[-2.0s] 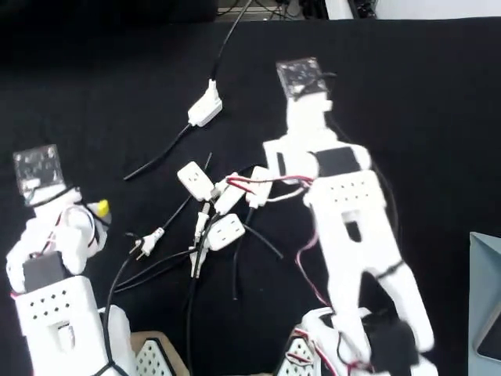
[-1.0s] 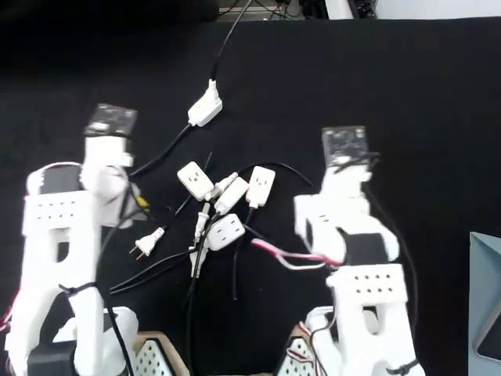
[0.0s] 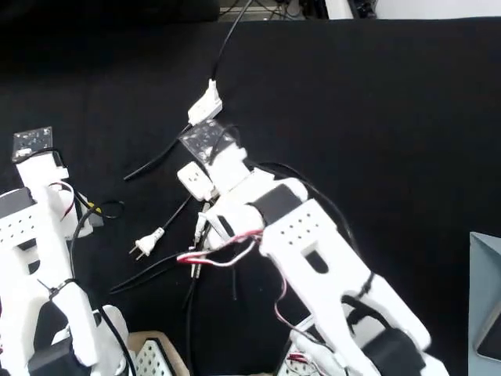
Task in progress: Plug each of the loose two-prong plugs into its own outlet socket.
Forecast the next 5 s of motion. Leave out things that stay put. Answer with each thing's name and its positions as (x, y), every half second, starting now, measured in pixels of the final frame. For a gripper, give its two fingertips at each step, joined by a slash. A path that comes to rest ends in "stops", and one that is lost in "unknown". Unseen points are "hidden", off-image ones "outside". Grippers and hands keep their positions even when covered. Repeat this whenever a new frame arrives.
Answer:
right gripper: (208, 210)/(227, 199) (199, 213)/(220, 203) (193, 219)/(215, 211) (193, 225)/(210, 219) (193, 225)/(206, 220) (211, 191)/(223, 187) (251, 182)/(263, 178) (299, 205)/(308, 197) (327, 219)/(335, 209) (328, 218)/(336, 207) (329, 210)/(337, 199)

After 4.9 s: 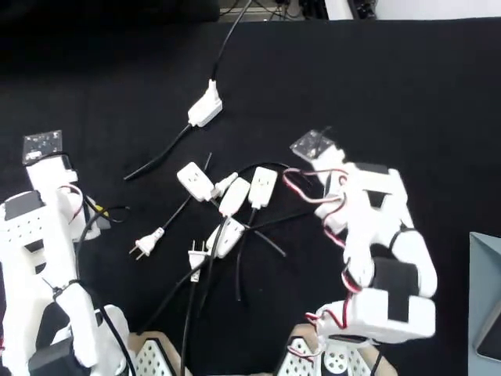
left gripper: (106, 211)/(81, 215) (110, 213)/(85, 218) (110, 213)/(85, 218) (111, 215)/(85, 219) (111, 215)/(85, 219) (111, 215)/(85, 219) (111, 215)/(85, 219) (111, 215)/(85, 219) (111, 215)/(85, 219) (113, 207)/(87, 211) (140, 204)/(114, 204)
right gripper: (329, 214)/(337, 204) (329, 193)/(337, 183) (307, 188)/(318, 182) (293, 202)/(305, 197) (293, 206)/(306, 201) (292, 207)/(309, 201) (292, 208)/(310, 201) (293, 204)/(311, 199) (297, 198)/(310, 195) (318, 180)/(331, 179) (335, 172)/(348, 173)

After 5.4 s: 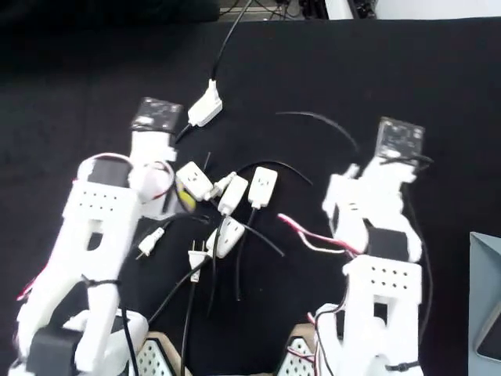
white two-prong plug with black cord: (350, 175) (376, 185) (380, 187) (378, 187) (377, 187) (377, 187) (360, 185) (332, 182) (294, 180) (231, 179) (210, 173)
white outlet socket with black cord: (233, 195) (233, 195) (231, 196) hidden hidden hidden hidden hidden (188, 223) stops
left gripper: (193, 207)/(164, 200) (232, 208)/(206, 197) (240, 206)/(218, 195) (228, 195)/(210, 185) (201, 193)/(187, 182) (155, 206)/(146, 189) (135, 210)/(122, 195) (132, 208)/(111, 201) (128, 208)/(100, 208) (120, 215)/(93, 217) (116, 211)/(88, 214)
right gripper: (343, 176)/(356, 180) (369, 185)/(382, 191) (373, 186)/(386, 193) (371, 186)/(384, 193) (369, 186)/(383, 193) (369, 186)/(383, 193) (353, 185)/(366, 190) (325, 183)/(339, 186) (287, 182)/(301, 183) (225, 183)/(238, 179) (204, 178)/(217, 172)

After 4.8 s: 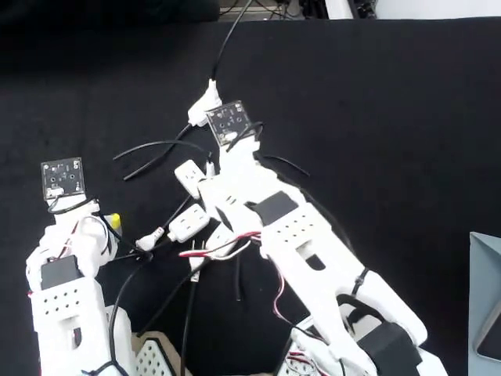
white two-prong plug with black cord: (211, 174) (210, 172) (227, 160) (218, 179) (209, 198) (200, 217) (201, 209) (206, 203) (206, 201) (202, 202) (200, 205)
left gripper: (117, 215)/(90, 218) (114, 204)/(86, 208) (130, 183)/(95, 188) (152, 182)/(116, 184) (174, 182)/(137, 180) (196, 182)/(158, 175) (132, 165)/(96, 175) (112, 163)/(77, 178) stops
right gripper: (204, 179)/(218, 173) (204, 177)/(217, 172) (217, 161)/(234, 157) (209, 181)/(225, 176) (201, 202)/(216, 195) (193, 222)/(207, 215) (193, 211)/(208, 206) (198, 207)/(213, 201) (197, 206)/(213, 200) (194, 206)/(210, 200) (192, 208)/(208, 203)

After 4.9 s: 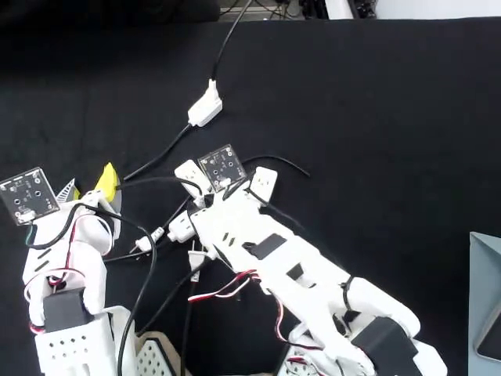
white two-prong plug with black cord: (200, 205) (200, 206) (199, 205) (199, 207) (203, 216) stops
left gripper: (110, 163)/(75, 179) (110, 163)/(75, 179) (110, 163)/(75, 179) (110, 163)/(75, 179) (110, 163)/(75, 179) (109, 163)/(74, 178) (108, 163)/(72, 178) (114, 173)/(75, 184) (146, 209)/(106, 208) (199, 250)/(172, 223) (201, 248)/(179, 222)
right gripper: (192, 208)/(208, 203) (191, 208)/(208, 203) (190, 208)/(207, 203) (191, 211)/(206, 204) (196, 220)/(210, 212) (197, 220)/(214, 210) (198, 219)/(218, 205) (215, 220)/(239, 204) (258, 217)/(280, 205) (263, 214)/(286, 204) (266, 211)/(289, 201)

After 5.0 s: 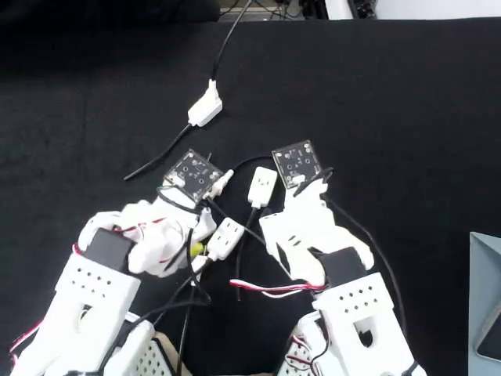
white two-prong plug with black cord: (206, 218) (206, 218) (204, 216) hidden hidden hidden (163, 116) (163, 116) hidden hidden hidden
white outlet socket with black cord: (195, 229) (195, 229) (194, 226) (192, 218) hidden hidden (161, 126) (161, 126) hidden hidden hidden
white outlet socket with black cord: hidden (193, 179) (193, 177) (190, 172) (187, 170) (187, 170) (187, 170) (187, 170) (188, 170) (188, 167) (185, 163)
left gripper: (201, 248)/(179, 222) (204, 240)/(183, 220) (201, 234)/(186, 218) (193, 213)/(177, 200) (165, 167)/(147, 156) (175, 134)/(154, 126) (179, 121)/(149, 118) (186, 133)/(151, 132) (200, 155)/(163, 160) (203, 160)/(170, 171) (197, 161)/(173, 168)

